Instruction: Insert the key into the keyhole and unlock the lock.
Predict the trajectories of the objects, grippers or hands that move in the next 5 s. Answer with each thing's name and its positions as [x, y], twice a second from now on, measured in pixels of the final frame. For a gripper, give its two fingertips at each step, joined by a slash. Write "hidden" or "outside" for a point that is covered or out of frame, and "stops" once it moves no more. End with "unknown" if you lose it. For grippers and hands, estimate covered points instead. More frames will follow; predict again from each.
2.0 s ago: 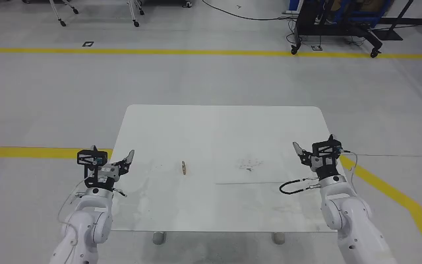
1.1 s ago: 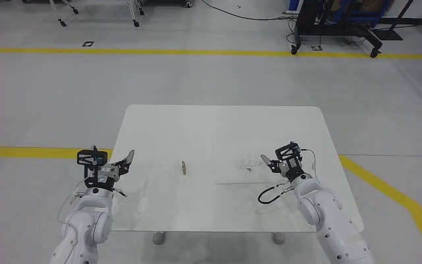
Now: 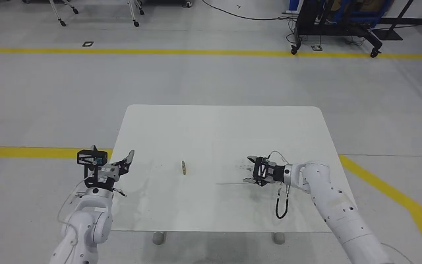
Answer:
small silver key: [249, 170] [249, 170] [248, 167] [247, 165] [247, 165] [248, 164] [248, 161] [249, 158] [252, 155] [247, 148] [244, 145]
robot's left gripper: [97, 147]/[139, 152] [97, 147]/[139, 152] [97, 147]/[139, 152] [97, 147]/[139, 152] [147, 133]/[182, 153] [209, 135]/[231, 162] [213, 142]/[230, 170] [215, 142]/[233, 170] [208, 124]/[230, 151] [184, 119]/[210, 130] [187, 125]/[208, 134]
robot's right gripper: [244, 183]/[250, 157] [246, 173]/[248, 164] [246, 167]/[246, 167] [245, 165]/[245, 165] [245, 165]/[245, 165] [245, 165]/[245, 165] [245, 165]/[245, 165] [245, 162]/[245, 162] [251, 155]/[251, 154] [246, 146]/[246, 145] [247, 139]/[247, 139]

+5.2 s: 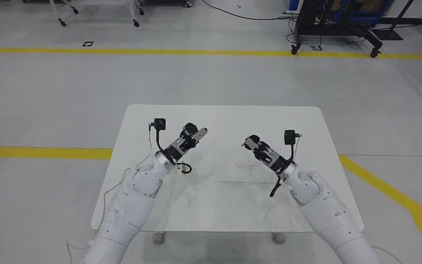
small silver key: [244, 144] [238, 140] [234, 141] [233, 140] [232, 139] [232, 140] [234, 145] [236, 153] [238, 161] [239, 161] [243, 158]
robot's left gripper: [196, 126]/[206, 131] [224, 138]/[225, 141] [228, 139]/[229, 140] [231, 142]/[232, 142] [232, 142]/[232, 142] [227, 137]/[227, 137] [229, 140]/[229, 140] [237, 160]/[237, 160] [237, 161]/[237, 161] [238, 162]/[239, 163] [233, 154]/[237, 163]
robot's right gripper: [246, 139]/[246, 139] [242, 133]/[242, 133] [237, 135]/[237, 135] [234, 136]/[234, 136] [233, 138]/[233, 138] [236, 138]/[237, 136] [237, 146]/[239, 138] [247, 164]/[249, 148] [242, 162]/[242, 156] [239, 164]/[239, 164] [248, 155]/[248, 155]

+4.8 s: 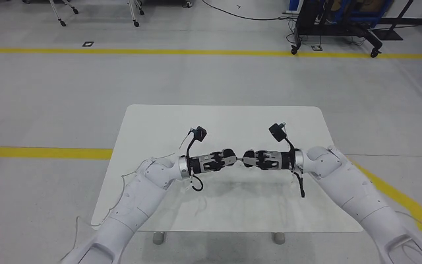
small silver key: [241, 160] [246, 154] [247, 153] [247, 153] [247, 153] [247, 153] [247, 153] [247, 153] [247, 153] [246, 151] [239, 140]
brass padlock: hidden [184, 168] [184, 168] [184, 168] [184, 168] [186, 168] [188, 168] [192, 162] [201, 147] [211, 143] [221, 147]
robot's left gripper: [236, 156]/[238, 159] [227, 147]/[235, 160] [190, 154]/[216, 167] [169, 171]/[201, 177] [174, 169]/[193, 172] [176, 164]/[190, 165] [188, 165]/[189, 165] [189, 167]/[190, 167] [197, 151]/[197, 152] [208, 139]/[208, 139] [220, 146]/[220, 146]
robot's right gripper: [242, 160]/[242, 160] [250, 154]/[250, 154] [250, 154]/[250, 154] [250, 154]/[250, 154] [250, 154]/[250, 154] [250, 154]/[250, 154] [250, 154]/[250, 154] [250, 154]/[250, 154] [250, 154]/[250, 154] [250, 154]/[250, 154] [243, 138]/[243, 138]

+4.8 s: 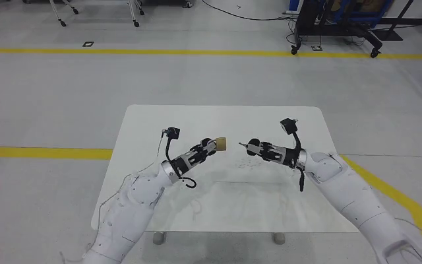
small silver key: [243, 145] [233, 133] [225, 135] [226, 135] [231, 132] [233, 135] [228, 143] [228, 148] stops
brass padlock: [218, 145] [226, 150] [226, 152] [219, 154] [215, 147] [213, 141] [212, 138] [218, 141] stops
robot's left gripper: [217, 143]/[217, 143] [226, 149]/[226, 149] [227, 151]/[227, 151] [221, 145]/[221, 145] [220, 143]/[220, 143] [217, 135]/[217, 134] [215, 133]/[215, 133] [221, 137]/[221, 136] stops
robot's right gripper: [246, 146]/[246, 146] [235, 134]/[235, 134] [226, 134]/[226, 134] [229, 137]/[229, 137] [232, 133]/[232, 133] [236, 138]/[236, 138] [230, 144]/[230, 144] [230, 150]/[230, 150] [229, 148]/[229, 148] stops

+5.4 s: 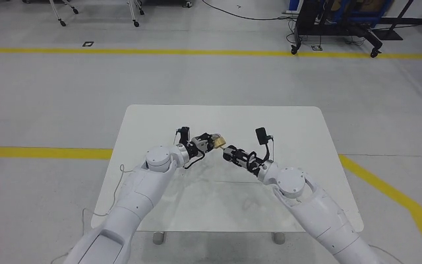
small silver key: [223, 148] [222, 148] [224, 147] [224, 146] [225, 144] [226, 143] [226, 141] [226, 142] [226, 142] [227, 141] [224, 146]
robot's left gripper: [221, 136]/[221, 135] [221, 135]/[221, 135] [222, 136]/[222, 136] [223, 136]/[223, 136] [222, 134]/[222, 134] [225, 129]/[224, 129] [224, 128]/[224, 128] [224, 128]/[224, 128] [224, 129]/[224, 129] [225, 128]/[225, 128] [222, 125]/[222, 125]
robot's right gripper: [224, 149]/[224, 150] [221, 150]/[221, 150] [223, 148]/[223, 148] [224, 143]/[225, 145] [225, 136]/[234, 151] [239, 132]/[228, 156] [224, 146]/[224, 147] [227, 142]/[225, 147] [224, 144]/[224, 145] [227, 141]/[227, 142] [230, 137]/[227, 142]

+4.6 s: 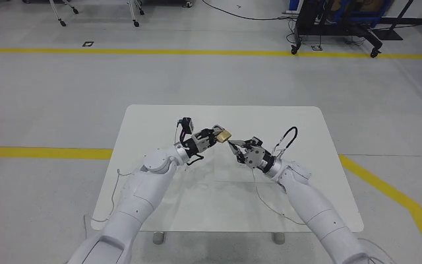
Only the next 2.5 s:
small silver key: [228, 141] [224, 148] [232, 160] [242, 164] stops
brass padlock: [222, 134] [222, 138] [230, 152] [237, 158] stops
robot's left gripper: [225, 128]/[225, 128] [223, 127]/[223, 127] [230, 146]/[230, 145] [237, 154]/[239, 154] [218, 133]/[242, 131] [205, 103]/[233, 116]
robot's right gripper: [228, 140]/[228, 141] [236, 131]/[227, 146] [288, 109]/[266, 134] [287, 109]/[265, 135] [286, 110]/[265, 135] [317, 95]/[290, 112]

